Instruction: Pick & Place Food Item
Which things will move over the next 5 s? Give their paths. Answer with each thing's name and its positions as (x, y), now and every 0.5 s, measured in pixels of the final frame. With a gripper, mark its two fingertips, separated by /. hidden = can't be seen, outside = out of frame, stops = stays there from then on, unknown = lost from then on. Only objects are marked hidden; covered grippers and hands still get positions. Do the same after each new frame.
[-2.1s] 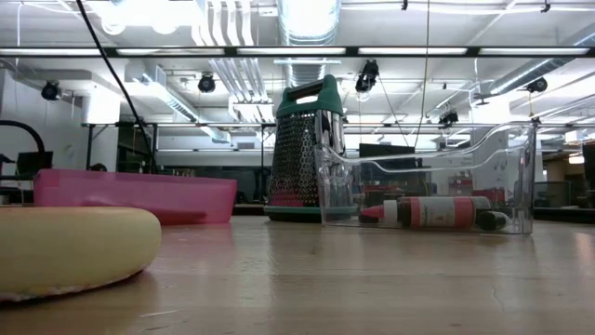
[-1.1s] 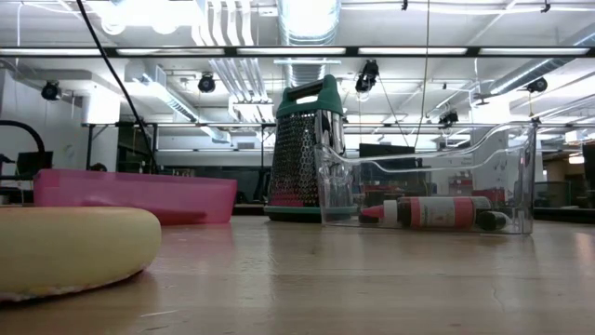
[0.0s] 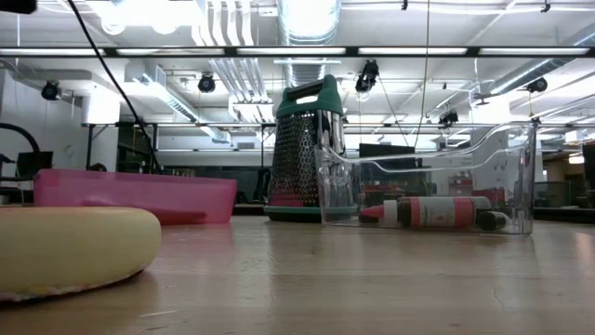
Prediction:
toy donut: (28, 252) (28, 252) (28, 252) (28, 252) (28, 252) (28, 252) (28, 252) (27, 251) (41, 252) (41, 251) (58, 201)
robot's left gripper: outside (110, 10)/outside (101, 14)/outside (86, 51)/(115, 3) (82, 55)/(113, 8) (46, 123)/(88, 80) outside/(20, 174) outside/(37, 204) (12, 227)/(33, 213) (15, 225)/(30, 216) (40, 190)/(52, 180)

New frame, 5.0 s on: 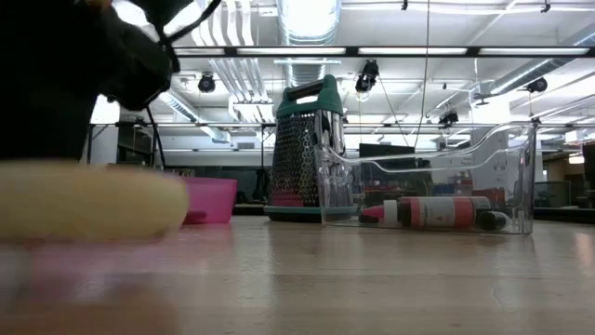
toy donut: (58, 201) (91, 11) hidden hidden hidden hidden hidden hidden hidden hidden hidden
robot's left gripper: (40, 190)/(52, 180) (66, 20)/(75, 3) outside outside outside outside outside outside outside outside outside

